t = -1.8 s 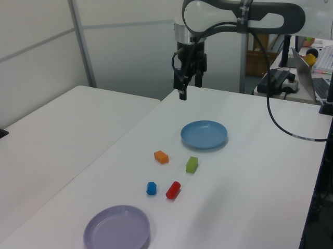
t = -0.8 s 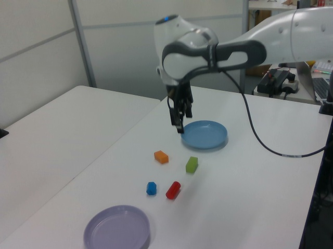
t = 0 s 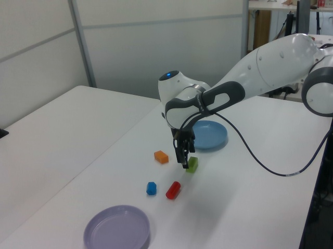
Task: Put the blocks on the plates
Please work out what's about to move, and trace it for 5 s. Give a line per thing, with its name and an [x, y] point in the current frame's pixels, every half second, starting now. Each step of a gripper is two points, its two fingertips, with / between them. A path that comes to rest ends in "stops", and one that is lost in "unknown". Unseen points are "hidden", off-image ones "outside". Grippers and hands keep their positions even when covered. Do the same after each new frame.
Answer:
green block: [192, 165] [192, 165] [191, 158] [199, 133] [202, 135] [199, 137] stops
orange block: [161, 157] [161, 157] [161, 157] [161, 157] [161, 157] [161, 157] [161, 157] [162, 157] [164, 153] [181, 130] [196, 128]
gripper: [193, 153]/[187, 167] [196, 155]/[189, 169] [196, 159]/[191, 169] [203, 124]/[196, 133] [206, 133]/[200, 141] [206, 128]/[196, 140] [185, 138]/[169, 148] [171, 158]/[155, 165] [163, 155]/[157, 157] [181, 128]/[175, 131] [199, 128]/[193, 130]

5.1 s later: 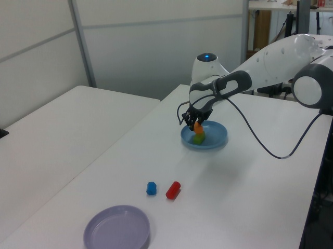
blue block: [151, 188] [151, 188] [151, 188] [151, 188] hidden [151, 188] [142, 183] [124, 209] [124, 217] [125, 219] [125, 219]
gripper: [199, 128]/[193, 130] [205, 123]/[190, 128] [175, 134]/[159, 143] [166, 156]/[157, 171] [158, 179]/[155, 196] [156, 184]/[154, 193] [151, 181]/[150, 188] [128, 202]/[126, 210] [128, 214]/[125, 224] [135, 189]/[128, 210] [174, 161]/[164, 176]

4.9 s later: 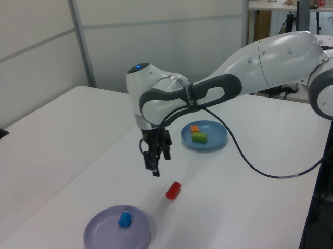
red cylinder block: [173, 190] [173, 190] [174, 190] [174, 188] [161, 184] [140, 199] [133, 215] [134, 223] [136, 230] stops
gripper: [167, 160]/[157, 175] [180, 173]/[171, 189] [178, 177]/[171, 194] [178, 183]/[172, 195] [164, 172]/[159, 183] [143, 194]/[136, 208] [136, 212]/[128, 228] [134, 204]/[123, 225] [164, 148]/[150, 166] [201, 101]/[187, 115] [208, 99]/[193, 113]

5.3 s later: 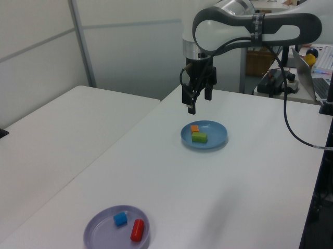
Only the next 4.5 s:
gripper: [208, 100]/[193, 113] [206, 102]/[190, 115] [201, 102]/[186, 114] stops

